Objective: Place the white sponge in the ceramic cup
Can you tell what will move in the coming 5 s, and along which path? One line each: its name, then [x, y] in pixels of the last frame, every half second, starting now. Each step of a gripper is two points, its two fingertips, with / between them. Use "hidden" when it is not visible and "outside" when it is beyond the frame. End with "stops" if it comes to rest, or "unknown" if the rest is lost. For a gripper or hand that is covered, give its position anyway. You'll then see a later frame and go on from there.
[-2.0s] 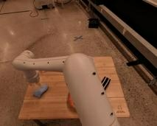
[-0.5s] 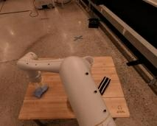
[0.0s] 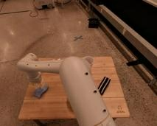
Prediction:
robot gripper: [34, 89]/[43, 88] [35, 89]/[46, 88] [36, 89]/[46, 88] [36, 89]/[46, 88] [37, 89]/[46, 89] [37, 90]/[46, 89] [38, 90]/[47, 89] [37, 89]/[46, 89] [37, 88]/[46, 88] [36, 88]/[46, 87] [36, 87]/[46, 86]

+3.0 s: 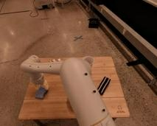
blue sponge: [41, 92] [41, 92] [41, 91] [40, 90] [40, 89] [40, 89] [39, 88] [39, 87] [39, 86] [38, 86] [38, 85]
robot gripper: [38, 90]/[47, 89] [37, 89]/[46, 89] [37, 88]/[46, 88] [36, 88]/[46, 87] [36, 87]/[46, 86] [36, 86]/[45, 86] [35, 86]/[45, 85] [35, 85]/[45, 84] [35, 84]/[44, 83] [34, 84]/[44, 83] [34, 83]/[44, 82]

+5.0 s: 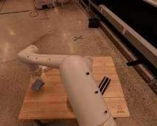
blue sponge: [38, 85] [38, 84] [39, 84] [40, 83] [40, 82] [41, 82] [42, 81] [42, 81] [43, 80] [44, 79] [44, 79]
robot gripper: [34, 83]/[44, 82] [35, 82]/[45, 81] [35, 82]/[45, 81] [36, 81]/[46, 80] [36, 80]/[47, 80] [37, 80]/[47, 79] [38, 79]/[48, 78] [38, 78]/[49, 78] [39, 78]/[49, 77] [40, 77]/[50, 77] [40, 76]/[51, 76]

